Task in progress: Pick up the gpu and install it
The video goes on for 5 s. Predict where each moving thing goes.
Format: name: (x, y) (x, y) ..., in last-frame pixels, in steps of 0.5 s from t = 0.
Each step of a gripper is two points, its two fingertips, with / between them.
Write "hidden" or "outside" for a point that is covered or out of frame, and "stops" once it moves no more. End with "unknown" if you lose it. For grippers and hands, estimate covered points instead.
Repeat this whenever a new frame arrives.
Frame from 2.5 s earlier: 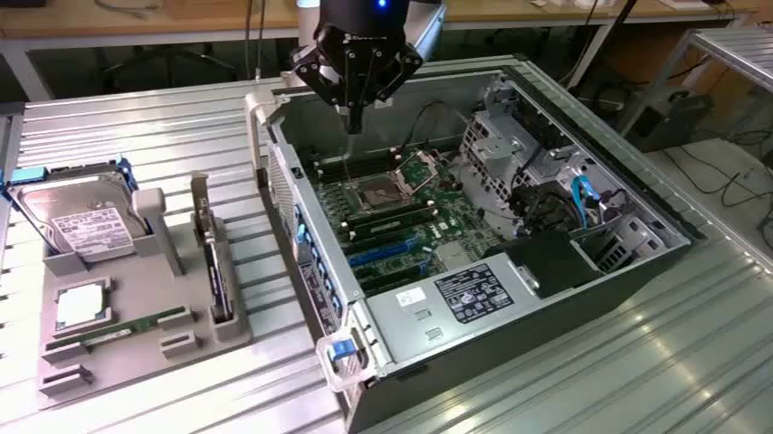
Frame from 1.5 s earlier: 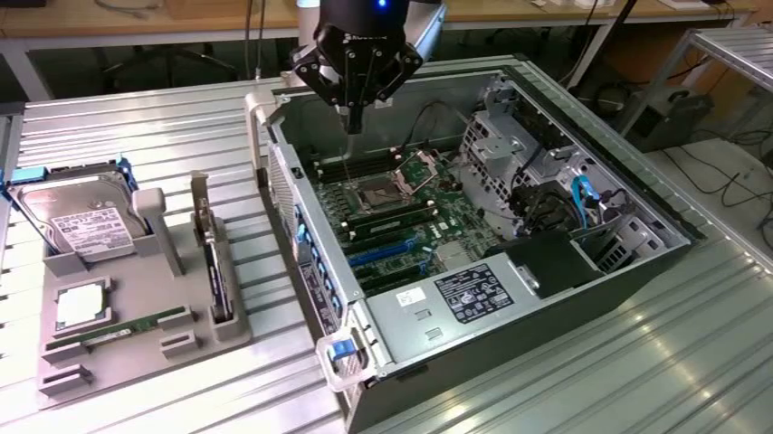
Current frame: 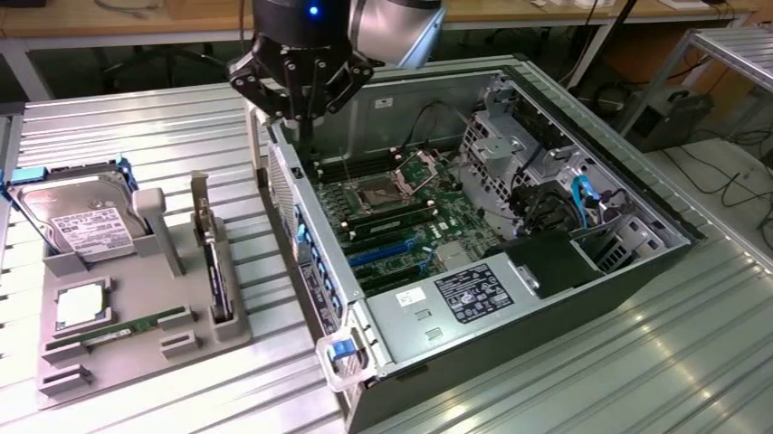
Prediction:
gripper: (309, 142)/(308, 142) (280, 156)/(279, 156) (264, 165)/(263, 165) (242, 177)/(241, 177) (213, 191)/(213, 191) (203, 200)/(202, 200) (203, 200)/(202, 200) (203, 200)/(202, 200) (205, 200)/(200, 201) (215, 198)/(190, 203) (221, 200)/(185, 206)

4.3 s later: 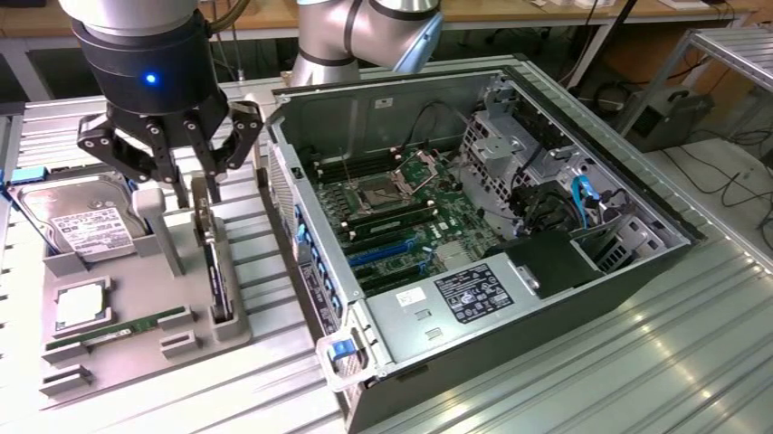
gripper: (213, 198)/(191, 202) (220, 198)/(184, 205) (221, 204)/(186, 210) (221, 211)/(187, 217) (224, 238)/(192, 245) (228, 251)/(197, 258) (227, 253)/(197, 260) stops

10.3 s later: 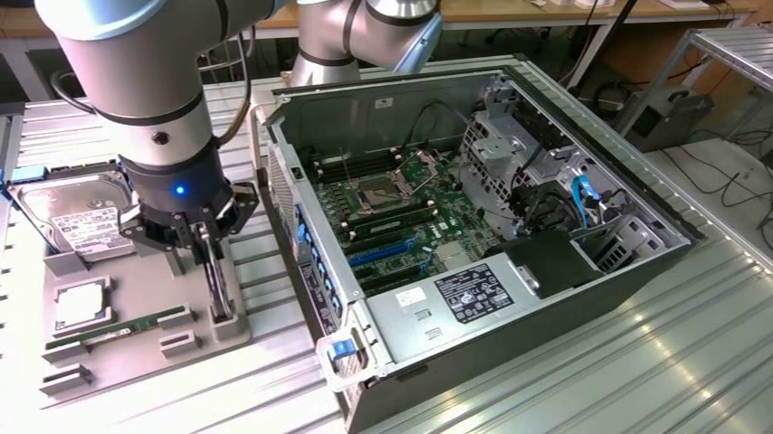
graphics card: (211, 258) (210, 254) (208, 248) (205, 242) (203, 229) (201, 215) (199, 201) (204, 185) (219, 166) (243, 147) (274, 128)
gripper: (218, 256)/(203, 260) (216, 251)/(201, 256) (215, 247)/(200, 251) (213, 240)/(197, 244) (210, 229)/(194, 233) (206, 213)/(189, 217) (206, 197)/(188, 201) (212, 178)/(193, 182) (226, 156)/(207, 159) (249, 129)/(228, 133) (279, 110)/(259, 113)

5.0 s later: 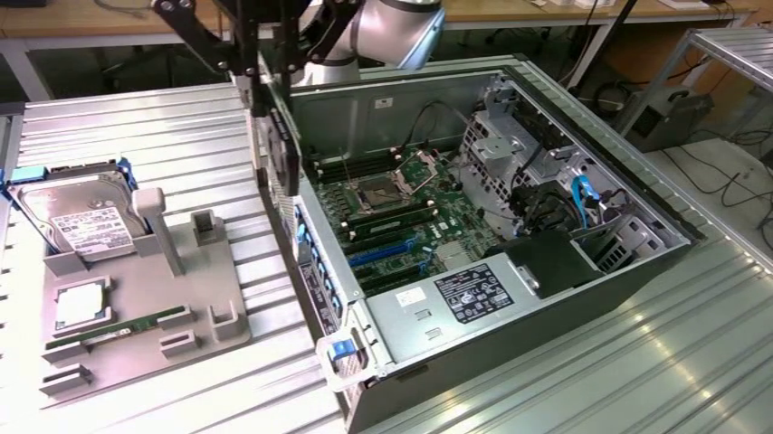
graphics card: (274, 128) (309, 127) (343, 124) (371, 124) (389, 130) (393, 138) (404, 143) (418, 147) (432, 148) (439, 148) (443, 148)
gripper: (279, 110)/(259, 113) (314, 105)/(294, 108) (344, 102)/(325, 105) (377, 102)/(359, 105) (395, 110)/(379, 112) (400, 118)/(384, 120) (408, 125)/(393, 127) (425, 129)/(411, 132) (443, 132)/(429, 135) (452, 135)/(439, 137) (452, 136)/(440, 139)

